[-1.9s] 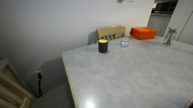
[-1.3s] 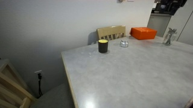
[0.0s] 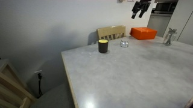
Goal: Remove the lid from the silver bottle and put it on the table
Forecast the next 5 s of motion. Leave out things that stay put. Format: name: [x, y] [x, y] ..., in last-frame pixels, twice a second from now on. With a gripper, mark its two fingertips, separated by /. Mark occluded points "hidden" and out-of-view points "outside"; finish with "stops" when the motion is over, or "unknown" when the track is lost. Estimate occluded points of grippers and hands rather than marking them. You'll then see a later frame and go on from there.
gripper: [139, 17]/[133, 18] [137, 20]/[130, 21] [136, 31]/[130, 33] [134, 32]/[127, 34] [127, 33]/[120, 34] [126, 36]/[119, 38] [130, 38]/[123, 40] [129, 40]/[122, 41] [128, 39]/[121, 41] [128, 40]/[121, 42] [126, 42]/[121, 43]

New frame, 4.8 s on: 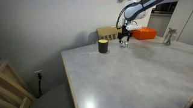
silver lid: [124, 41] [122, 42] [123, 39] [120, 33] [117, 31] [117, 39] [120, 47] [120, 51] stops
gripper: [128, 41]/[121, 43] [125, 42]/[120, 43] [126, 39]/[121, 41] [127, 30]/[122, 32] [119, 31]/[113, 32] [120, 41]/[114, 41] [122, 49]/[116, 50] [123, 52]/[117, 52] [124, 51]/[117, 52] [123, 51]/[114, 51] [133, 37]/[125, 39]

